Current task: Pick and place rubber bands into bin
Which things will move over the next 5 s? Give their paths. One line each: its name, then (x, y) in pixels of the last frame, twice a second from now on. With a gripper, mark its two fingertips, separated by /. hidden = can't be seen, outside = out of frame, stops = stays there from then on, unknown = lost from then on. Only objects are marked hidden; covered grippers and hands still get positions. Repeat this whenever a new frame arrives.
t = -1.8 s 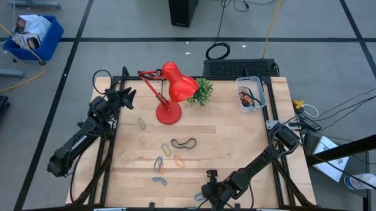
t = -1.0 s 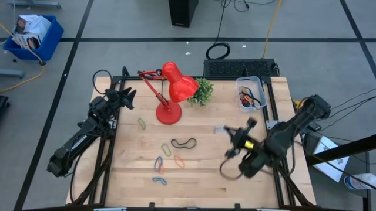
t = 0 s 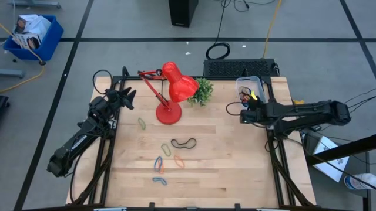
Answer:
robot's right gripper: (255, 104)/(255, 104) (253, 100)/(253, 100) (251, 96)/(251, 96) (252, 100)/(252, 100) (247, 97)/(250, 97) (226, 99)/(229, 95) (212, 118)/(213, 113) (200, 127)/(200, 122) (194, 134)/(194, 129) (192, 138)/(192, 135) (192, 138)/(192, 134)

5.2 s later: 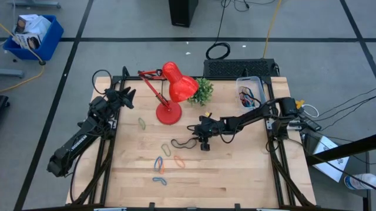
black rubber band: (183, 144) (185, 143) (185, 141) (204, 122) (220, 107) (234, 93) (241, 91) (247, 95) stops
robot's right gripper: (192, 138)/(192, 134) (192, 139)/(191, 136) (191, 137)/(191, 137) (202, 116)/(202, 116) (229, 87)/(229, 87) (249, 73)/(249, 73) (251, 81)/(251, 81) (257, 82)/(257, 82) (256, 92)/(256, 92) (250, 97)/(250, 97) (248, 97)/(251, 96)

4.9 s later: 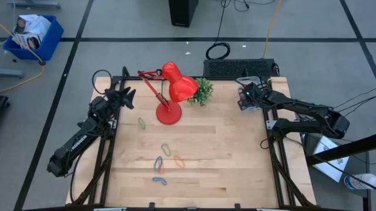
robot's left gripper: (131, 88)/(136, 90) (131, 88)/(136, 90) (140, 96)/(142, 101) (145, 114)/(142, 123) (155, 124)/(154, 133) (168, 134)/(167, 143) (179, 148)/(177, 157) (179, 152)/(178, 160) (181, 153)/(179, 162) (180, 157)/(179, 162) (177, 161)/(177, 164)
robot's right gripper: (248, 97)/(250, 96) (234, 93)/(237, 90) (217, 124)/(216, 120) (212, 130)/(212, 126) (212, 126)/(213, 122) stops

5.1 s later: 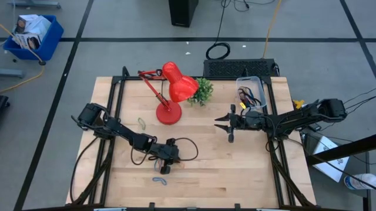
orange rubber band: (179, 162) (179, 162) (181, 158) (190, 144) (198, 136) (200, 133) (201, 130) (201, 130) (201, 130) stops
robot's left gripper: (177, 161)/(177, 164) (178, 161)/(178, 162) (181, 159)/(181, 159) (191, 143)/(191, 143) (199, 131)/(199, 131) (201, 125)/(200, 125) stops
robot's right gripper: (214, 124)/(214, 120) (214, 124)/(214, 120) (214, 125)/(214, 121) (214, 130)/(213, 126) (214, 129)/(214, 125) (214, 131)/(213, 124) (214, 133)/(213, 123) (206, 132)/(206, 124) (203, 137)/(201, 130) (202, 134)/(202, 133) (202, 134)/(202, 134)

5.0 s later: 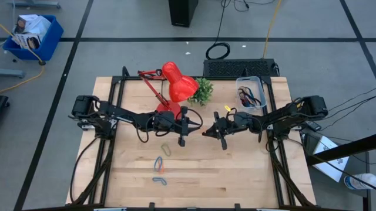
orange rubber band: (203, 132) (206, 128) hidden hidden hidden hidden hidden hidden hidden hidden (246, 98)
robot's left gripper: (201, 124)/(200, 128) (200, 122)/(199, 130) (199, 122)/(199, 130) (199, 122)/(199, 130) (199, 122)/(199, 130) (199, 122)/(199, 130) (199, 122)/(199, 130) (199, 122)/(199, 130) (199, 122)/(199, 130) (195, 127)/(194, 135) (179, 144)/(176, 151)
robot's right gripper: (202, 134)/(202, 134) (204, 130)/(204, 130) (230, 94)/(230, 94) (246, 89)/(246, 89) (246, 95)/(246, 95) (245, 97)/(245, 96) (243, 97)/(247, 96) (245, 95)/(251, 93) (238, 89)/(243, 86) (218, 119)/(218, 113) (219, 123)/(219, 116)

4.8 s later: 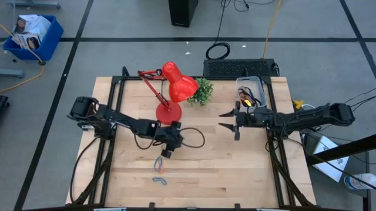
green rubber band: (166, 150) (166, 150) (166, 150) (166, 150) (166, 150) (166, 150) (171, 146) (181, 138) (190, 131) stops
robot's left gripper: (184, 139)/(181, 146) (174, 143)/(172, 151) (168, 139)/(167, 146) (166, 140)/(165, 147) (164, 140)/(164, 147) (165, 143)/(165, 144) (171, 145)/(171, 145) (189, 132)/(189, 133) (192, 125)/(192, 125) stops
robot's right gripper: (219, 123)/(219, 116) (219, 123)/(219, 116) (219, 123)/(219, 116) (219, 123)/(219, 116) (219, 123)/(219, 116) (219, 123)/(219, 116) (219, 123)/(219, 116) (219, 123)/(219, 116) (214, 128)/(214, 124) (201, 130)/(201, 126) (196, 133)/(196, 129)

